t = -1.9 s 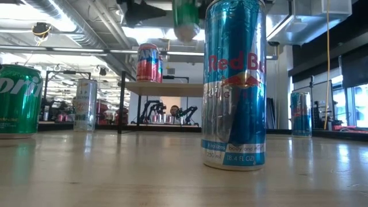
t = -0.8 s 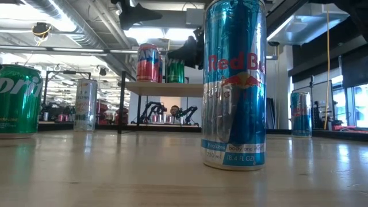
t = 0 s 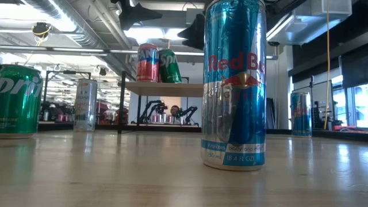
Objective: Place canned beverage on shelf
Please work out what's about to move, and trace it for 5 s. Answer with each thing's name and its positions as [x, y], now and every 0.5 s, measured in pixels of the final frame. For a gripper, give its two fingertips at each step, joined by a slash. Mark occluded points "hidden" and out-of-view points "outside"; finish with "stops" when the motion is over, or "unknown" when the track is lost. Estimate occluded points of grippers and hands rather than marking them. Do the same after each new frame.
green Sprite can: [18, 101] [18, 101] [18, 101] [18, 101] [18, 101] [18, 101] [18, 101] [18, 101] [22, 96] [31, 83] [91, 29]
robot's left gripper: [163, 15]/outside [162, 15]/outside [152, 7]/outside [71, 26]/[86, 5] [87, 23]/outside [102, 21]/outside [99, 20]/outside [20, 49]/[39, 38] [4, 81]/[21, 77] [15, 86]/[24, 84] [86, 10]/outside
robot's right gripper: [178, 35]/[183, 43] [181, 43]/[186, 50] [197, 20]/[199, 31] [195, 18]/[196, 31] [186, 17]/[191, 27] [170, 26]/[178, 34] [172, 30]/[179, 36] [187, 38]/[191, 47] [185, 35]/[189, 44] [186, 30]/[190, 40] [207, 14]/[208, 25]

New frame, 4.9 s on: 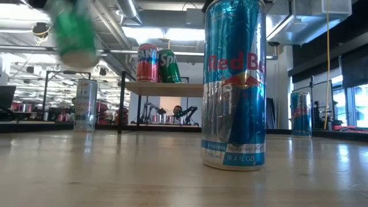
green Sprite can: [74, 33] [162, 12] [169, 42] [170, 56] [168, 60] stops
robot's left gripper: [67, 26]/[73, 8] [150, 4]/outside [171, 38]/[178, 29] [164, 49]/[170, 43] [164, 55]/[169, 49] [164, 55]/[169, 49] [164, 55]/[170, 48] [164, 55]/[170, 48] [164, 55]/[170, 48] [162, 51]/[168, 43] [164, 35]/[171, 26]
robot's right gripper: [203, 13]/[205, 25] [221, 36]/[222, 44] [227, 43]/[227, 52] stops

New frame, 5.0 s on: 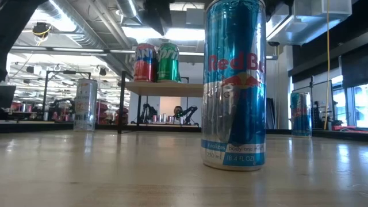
blue Red Bull can: [301, 114] [301, 114] [301, 114] [301, 114] [301, 114] [301, 114] [298, 105] [250, 64] [201, 23] [187, 14] [182, 13]
robot's left gripper: [164, 35]/[171, 26] [160, 16]/[165, 3] [142, 23]/[147, 10] [140, 41]/[146, 29] [143, 42]/[148, 29] [144, 42]/[148, 29] [144, 42]/[148, 28] [146, 38]/[149, 21] [165, 14]/outside [168, 10]/[168, 10] [168, 10]/[168, 10]
robot's right gripper: [227, 42]/[227, 51] [248, 35]/[250, 42] [272, 52]/[280, 57] [292, 61]/[305, 64] [291, 83]/[303, 83] [293, 100]/[306, 100] [294, 98]/[303, 98] [277, 30]/[280, 43] [205, 2]/[205, 15] [191, 1]/[191, 14] outside/[187, 9]

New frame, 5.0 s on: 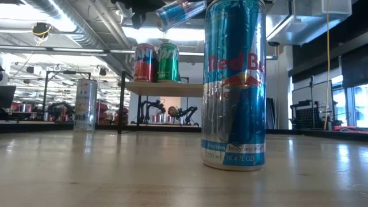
blue Red Bull can: [182, 13] [193, 12] hidden hidden hidden hidden hidden hidden hidden hidden [202, 49]
robot's left gripper: [168, 10]/[168, 10] outside outside outside outside outside outside outside outside outside outside
robot's right gripper: outside/[187, 9] outside/[196, 11] [238, 36]/[236, 46] [256, 94]/[254, 98] [256, 99]/[253, 103] [269, 77]/[265, 87] [264, 87]/[267, 101] [250, 94]/[251, 105] [228, 89]/[230, 97] [210, 23]/[212, 32] [190, 38]/[195, 43]

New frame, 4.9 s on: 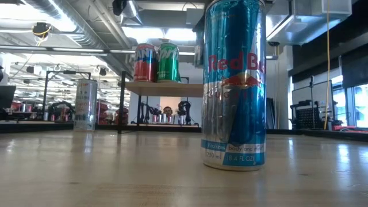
blue Red Bull can: [203, 47] [197, 59] [193, 66] [193, 66] [193, 66] [193, 66] [193, 66] [193, 66] [193, 66] [193, 66] hidden
blue Red Bull can: [234, 83] [234, 83] [234, 83] [234, 83] [234, 83] [234, 83] [234, 83] [237, 83] [227, 50] [204, 22] [196, 45]
robot's left gripper: outside outside outside outside outside [160, 6]/[160, 5] [160, 55]/[160, 54] [203, 43]/[204, 42] outside outside outside
robot's right gripper: [194, 31]/[199, 37] [182, 53]/[187, 58] [181, 51]/[189, 59] [199, 17]/[206, 32] [245, 2]/[238, 32] [328, 23]/[284, 64] [280, 71]/[244, 97] [232, 73]/[213, 96] [217, 51]/[209, 65] [188, 10]/[191, 18] [184, 40]/[189, 45]

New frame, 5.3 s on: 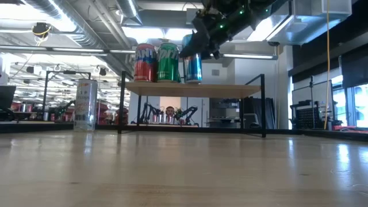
white Celsius can: [86, 106] [86, 106] [86, 106] [86, 106] [86, 106] [86, 106] [86, 106] [86, 106] [88, 104] [95, 93] [106, 33]
robot's left gripper: outside outside outside outside outside [112, 39]/[122, 34] [92, 66]/[108, 65] [81, 80]/[97, 81] [80, 101]/[96, 101] [90, 91]/[98, 90] [102, 37]/[107, 26]
robot's right gripper: [180, 55]/[185, 60] [182, 59]/[188, 63] [182, 60]/[189, 64] [181, 49]/[190, 55] [184, 13]/[191, 23] [217, 22]/[220, 33] [230, 35]/[230, 43] [230, 36]/[230, 43] [231, 37]/[230, 44] [231, 39]/[231, 44] [233, 39]/[232, 46]

